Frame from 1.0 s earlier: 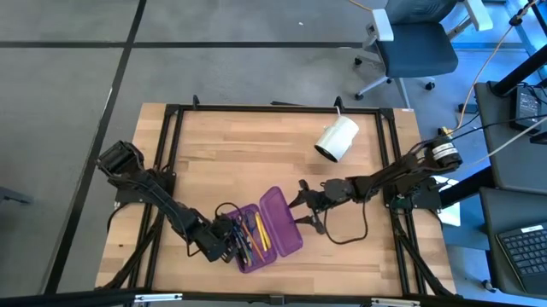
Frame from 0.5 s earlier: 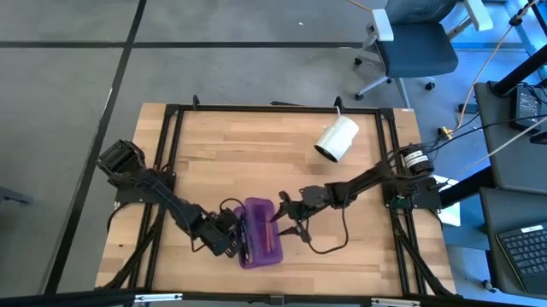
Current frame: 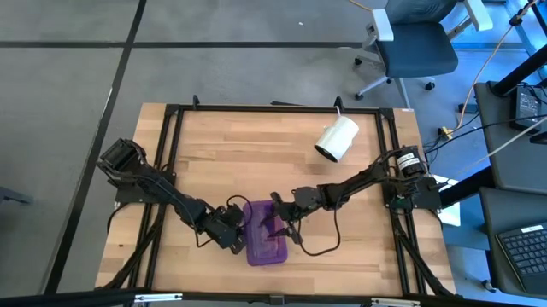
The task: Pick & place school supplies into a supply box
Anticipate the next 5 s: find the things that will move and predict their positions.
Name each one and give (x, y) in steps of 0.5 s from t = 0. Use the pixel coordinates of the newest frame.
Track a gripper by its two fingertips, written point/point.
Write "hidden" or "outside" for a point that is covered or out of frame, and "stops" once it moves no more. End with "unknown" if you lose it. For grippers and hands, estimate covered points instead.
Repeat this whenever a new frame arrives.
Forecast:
robot's left gripper: (245, 233)/(245, 233) (249, 229)/(249, 229) (248, 229)/(248, 229) (247, 231)/(247, 231) (240, 223)/(240, 223) (227, 196)/(227, 196) (217, 178)/(217, 178) (217, 172)/(217, 172) (216, 167)/(216, 167) stops
robot's right gripper: (267, 237)/(261, 224) (263, 231)/(261, 217) (264, 229)/(264, 215) (263, 227)/(264, 213) (288, 230)/(285, 215) (322, 215)/(320, 201) (333, 213)/(329, 200) (340, 213)/(335, 199) (350, 206)/(344, 192) (358, 213)/(350, 200) (359, 217)/(350, 203)

